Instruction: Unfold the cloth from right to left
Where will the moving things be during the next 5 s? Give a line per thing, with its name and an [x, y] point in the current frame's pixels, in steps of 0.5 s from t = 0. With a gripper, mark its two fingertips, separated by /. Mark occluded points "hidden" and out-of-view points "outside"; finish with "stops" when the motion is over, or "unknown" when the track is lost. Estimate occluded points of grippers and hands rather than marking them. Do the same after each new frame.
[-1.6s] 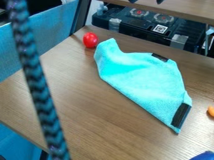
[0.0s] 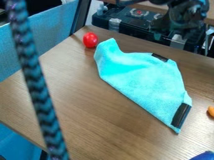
turquoise cloth: [147, 80] [147, 80] [147, 80] [147, 80] [147, 80] [147, 80] [148, 80] [150, 79] [151, 79] [155, 75] [151, 78]
black robot gripper: [157, 39]/[186, 38] [160, 45]/[186, 45] [159, 49]/[183, 49] [156, 52]/[177, 51] [154, 55]/[174, 53] [153, 58]/[172, 57] [156, 58]/[171, 57] [161, 56]/[170, 55] [166, 54]/[170, 53] [161, 39]/[166, 38] [146, 40]/[150, 39]

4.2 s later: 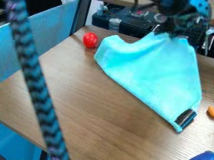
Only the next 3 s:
turquoise cloth: [157, 73] [153, 76] [149, 78] [138, 80] [125, 82] [114, 83] [107, 84]
black robot gripper: [171, 38]/[175, 37] [155, 39]/[159, 38] [133, 37]/[138, 36] [103, 36]/[108, 35] [78, 40]/[83, 38] [66, 42]/[71, 39] [59, 41]/[64, 39]

